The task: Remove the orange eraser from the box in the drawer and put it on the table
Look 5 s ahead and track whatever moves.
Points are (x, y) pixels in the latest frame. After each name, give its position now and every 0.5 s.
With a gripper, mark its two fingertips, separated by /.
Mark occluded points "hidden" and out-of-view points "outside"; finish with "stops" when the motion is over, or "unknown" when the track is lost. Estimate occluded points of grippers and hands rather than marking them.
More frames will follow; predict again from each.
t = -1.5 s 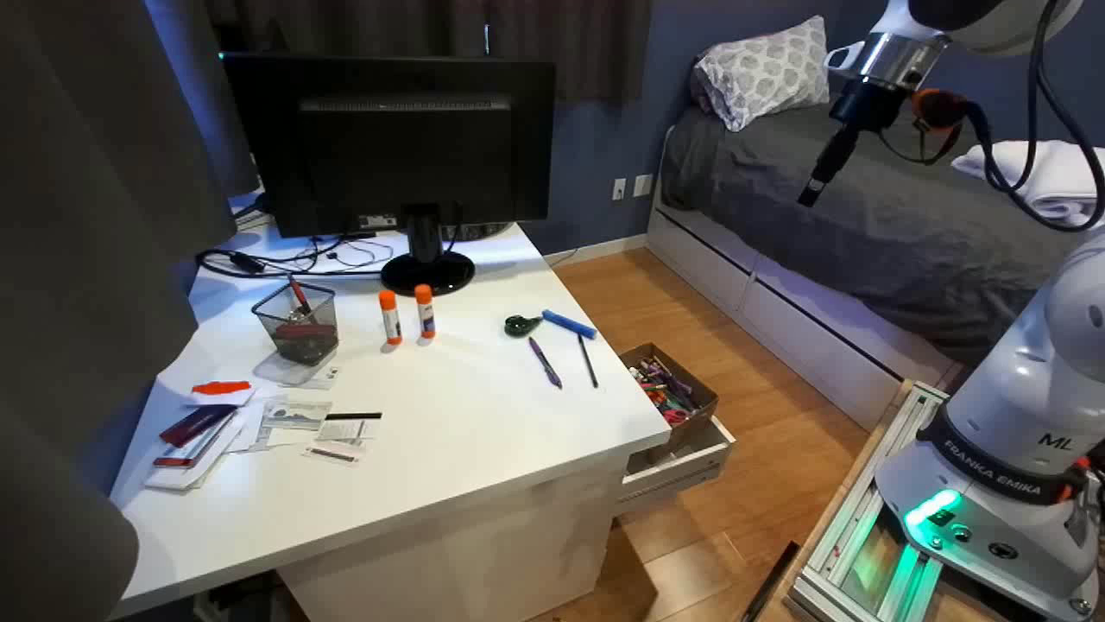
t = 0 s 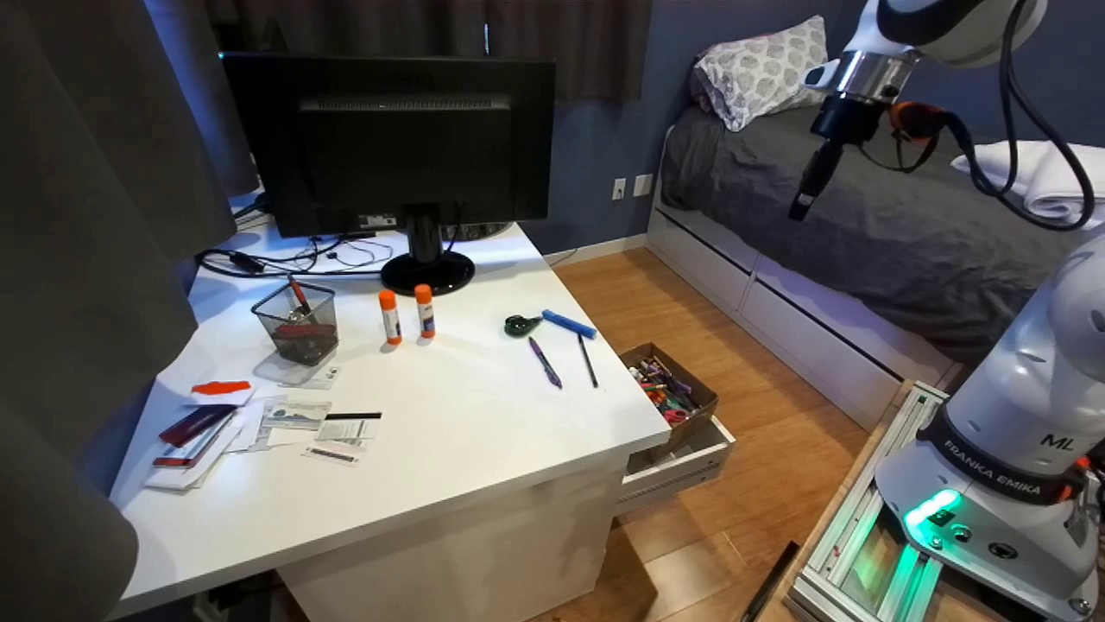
gripper: (797, 211)/(795, 218) (757, 250)/(754, 258) (722, 286)/(716, 293) (693, 316)/(686, 325) (690, 321)/(683, 329) (682, 331)/(672, 340) (662, 356)/(651, 366) (651, 371)/(642, 383) (639, 380)/(633, 387) stops

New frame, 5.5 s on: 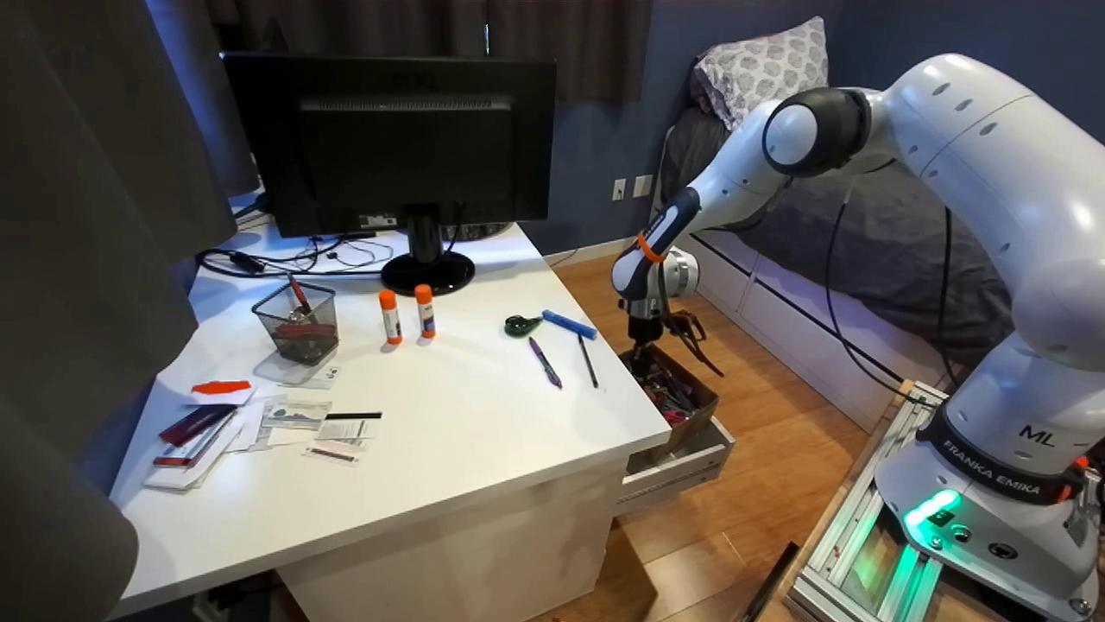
orange eraser: (637, 371) (649, 361) (649, 339) (648, 333) (615, 303) (579, 279) (553, 270) (540, 284) (528, 293) stops
gripper: (643, 388)/(642, 390) (654, 365)/(653, 366) (647, 332)/(647, 331) (646, 326)/(645, 324) (620, 305)/(619, 303) (569, 264)/(567, 261) (555, 269)/(552, 265) (544, 283)/(540, 279) (535, 286)/(530, 282) (543, 290)/(527, 279) (567, 270)/(542, 260)

